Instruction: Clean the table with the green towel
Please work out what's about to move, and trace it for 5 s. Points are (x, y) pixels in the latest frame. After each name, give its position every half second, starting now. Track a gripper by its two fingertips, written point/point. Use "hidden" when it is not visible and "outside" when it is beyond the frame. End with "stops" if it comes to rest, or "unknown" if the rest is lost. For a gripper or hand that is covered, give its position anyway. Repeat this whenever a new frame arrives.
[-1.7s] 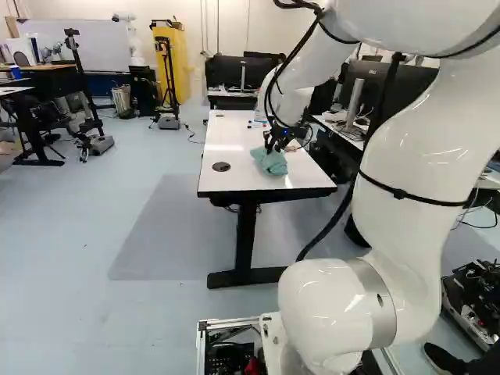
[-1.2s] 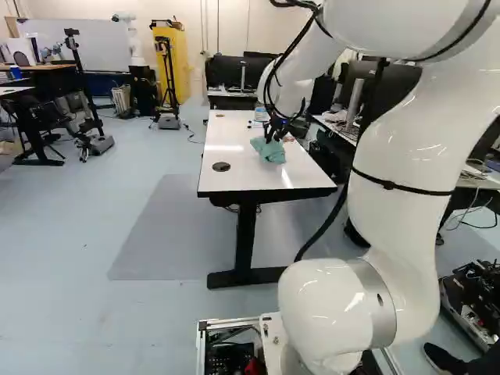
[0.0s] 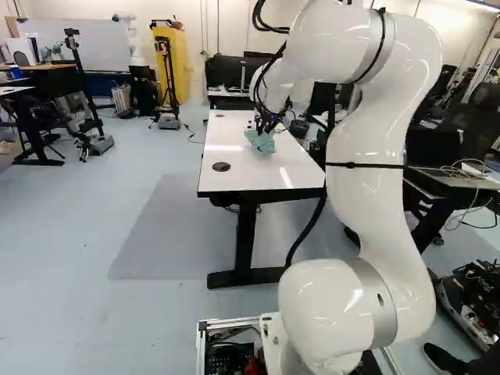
green towel: (260, 141) (259, 146) (259, 149) (259, 150) (258, 150) (256, 149) (255, 147) (253, 148) (252, 151) (251, 153) (259, 152)
robot's right gripper: (260, 136)/(263, 136) (258, 141)/(261, 141) (257, 147)/(260, 147) (257, 148)/(260, 148) (257, 151)/(261, 151) (257, 151)/(260, 151) (254, 147)/(257, 147) (246, 146)/(249, 146) (243, 150)/(246, 150) (250, 152)/(253, 152) (259, 152)/(262, 152)

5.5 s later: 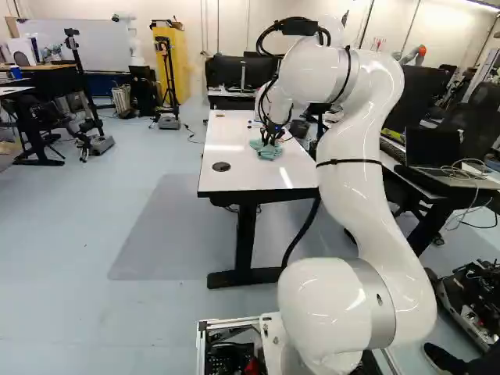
green towel: (266, 149) (261, 147) (256, 145) (251, 144) (247, 147) (245, 151) (248, 155) (255, 159) (257, 158) stops
robot's right gripper: (266, 149)/(269, 149) (262, 145)/(265, 145) (255, 142)/(257, 142) (247, 143)/(250, 143) (243, 146)/(246, 146) (241, 151)/(244, 150) (245, 155)/(249, 155) (254, 158)/(257, 158) (255, 155)/(258, 155) (256, 151)/(260, 151) (259, 151)/(262, 151)

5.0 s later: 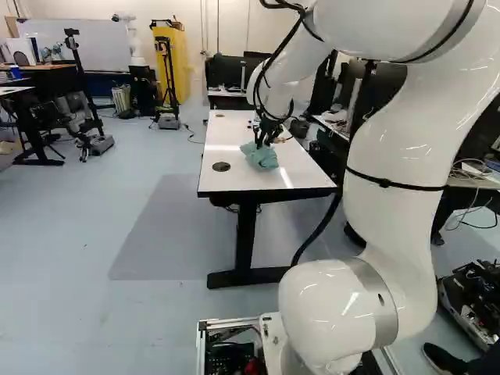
green towel: (260, 156) (265, 160) (271, 161) (282, 162) (292, 165) (298, 170) (305, 174) stops
robot's right gripper: (259, 151)/(262, 151) (263, 154)/(267, 154) (269, 156)/(273, 156) (280, 156)/(284, 157) (292, 158)/(296, 159) (305, 161)/(309, 162) (302, 160)/(317, 162) (295, 156)/(327, 161) (291, 151)/(323, 155) (279, 150)/(311, 153) (268, 150)/(299, 152)

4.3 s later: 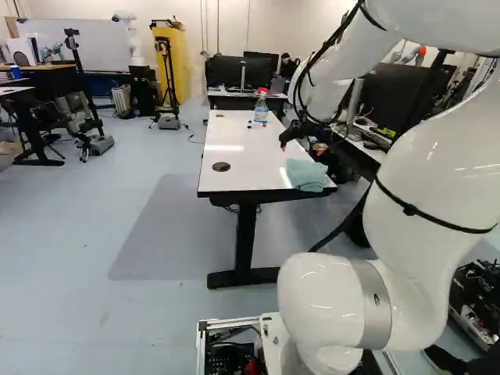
robot's right gripper: (284, 150)/(316, 154) (272, 150)/(304, 153) (261, 151)/(292, 152) (261, 151)/(292, 152) (260, 153)/(291, 154) (259, 156)/(289, 157) (257, 160)/(288, 161) (256, 164)/(288, 165) (256, 168)/(289, 168) stops

